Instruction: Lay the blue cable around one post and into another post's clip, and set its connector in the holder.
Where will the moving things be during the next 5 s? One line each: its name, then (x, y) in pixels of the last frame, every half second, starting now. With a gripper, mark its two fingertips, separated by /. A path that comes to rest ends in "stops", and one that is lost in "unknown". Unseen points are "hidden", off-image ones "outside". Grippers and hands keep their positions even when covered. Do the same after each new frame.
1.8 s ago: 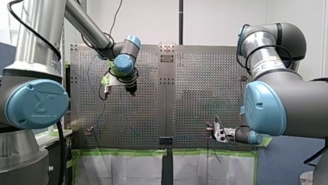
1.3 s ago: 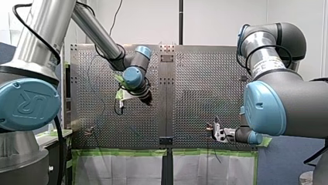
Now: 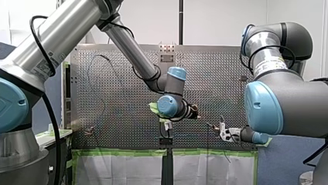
blue cable: (133, 127) (133, 127) (133, 127) (133, 127) (133, 127) (133, 127) (134, 126) (134, 125) (134, 124) (134, 123) (135, 119)
left gripper: (198, 118)/(200, 116) (196, 128)/(197, 123) (198, 135)/(199, 128) (200, 142)/(202, 136) (202, 141)/(203, 136) (204, 135)/(205, 131) (204, 135)/(205, 132) (202, 135)/(203, 132) (200, 134)/(200, 131) (197, 133)/(198, 130) (199, 131)/(200, 128)
right gripper: (215, 127)/(215, 129) (217, 128)/(217, 129) (217, 128)/(217, 129) (217, 128)/(217, 129) (217, 128)/(217, 129) (217, 128)/(217, 129) (219, 127)/(219, 129) (221, 127)/(221, 129) (222, 127)/(222, 128) (223, 127)/(223, 128) (228, 126)/(228, 127)

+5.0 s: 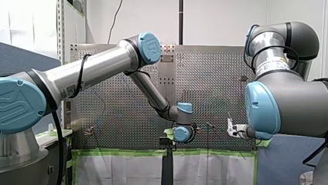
blue cable: (135, 119) (136, 117) (136, 116) (137, 114) (137, 113) (138, 111) stops
left gripper: (199, 131)/(200, 128) (198, 134)/(198, 131) (195, 135)/(196, 132) (192, 133)/(193, 131) (191, 131)/(192, 129) (190, 130)/(191, 127) (190, 128)/(190, 126) (189, 126)/(189, 124) (189, 127)/(189, 124) (191, 132)/(191, 126) (190, 134)/(190, 126)
right gripper: (228, 126)/(228, 127) (228, 125)/(228, 126) (229, 124)/(229, 125) (230, 123)/(230, 125) (230, 122)/(230, 124) stops

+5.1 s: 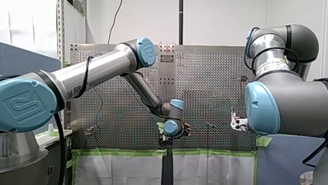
left gripper: (190, 134)/(190, 126) (191, 133)/(191, 124) (193, 134)/(192, 124) (194, 135)/(193, 125) (195, 136)/(194, 126) (194, 134)/(194, 124) (194, 132)/(193, 122) (194, 132)/(193, 122) (194, 130)/(193, 120) (192, 120)/(192, 111) (194, 111)/(193, 104)

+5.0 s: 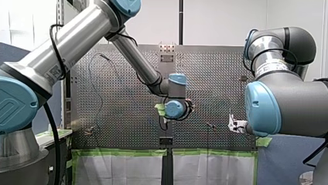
left gripper: (194, 111)/(193, 104) (178, 105)/(178, 100) (154, 99)/(154, 94) (131, 94)/(132, 89) (114, 88)/(116, 83) (108, 77)/(110, 72) (108, 65)/(110, 60) (106, 60)/(108, 55) (104, 62)/(106, 57) (101, 64)/(103, 59) (98, 65)/(100, 60)

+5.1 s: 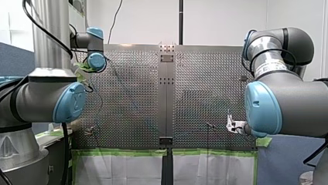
blue cable: (138, 110) (138, 110) (138, 110) (138, 110) (138, 110) (138, 110) (138, 110) (138, 109) (140, 107) (141, 103) (142, 101)
left gripper: (98, 65)/(100, 60) (97, 65)/(99, 60) (98, 62)/(100, 57) (99, 59)/(101, 54) (100, 53)/(102, 48) (101, 58)/(104, 53) (101, 61)/(103, 56) (101, 63)/(103, 59) stops
right gripper: (227, 123)/(227, 124) (227, 123)/(227, 124) (226, 123)/(226, 124) (225, 123)/(225, 124) (224, 123)/(224, 124) (224, 123)/(224, 124) (225, 123)/(225, 124) (226, 123)/(226, 125) (228, 121)/(228, 123) (230, 119)/(230, 120) (230, 109)/(230, 111)

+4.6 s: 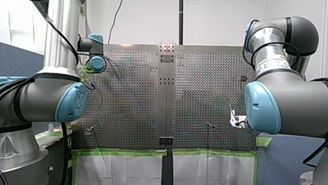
blue cable: (141, 103) (143, 100) (144, 98) (145, 95) (147, 91) (149, 86) (148, 88) stops
right gripper: (231, 118)/(231, 120) (230, 107)/(230, 108) (229, 96)/(229, 97) (229, 85)/(229, 87) (233, 75)/(233, 77) (237, 66)/(237, 67) (239, 70)/(239, 72) (240, 73)/(240, 75) stops

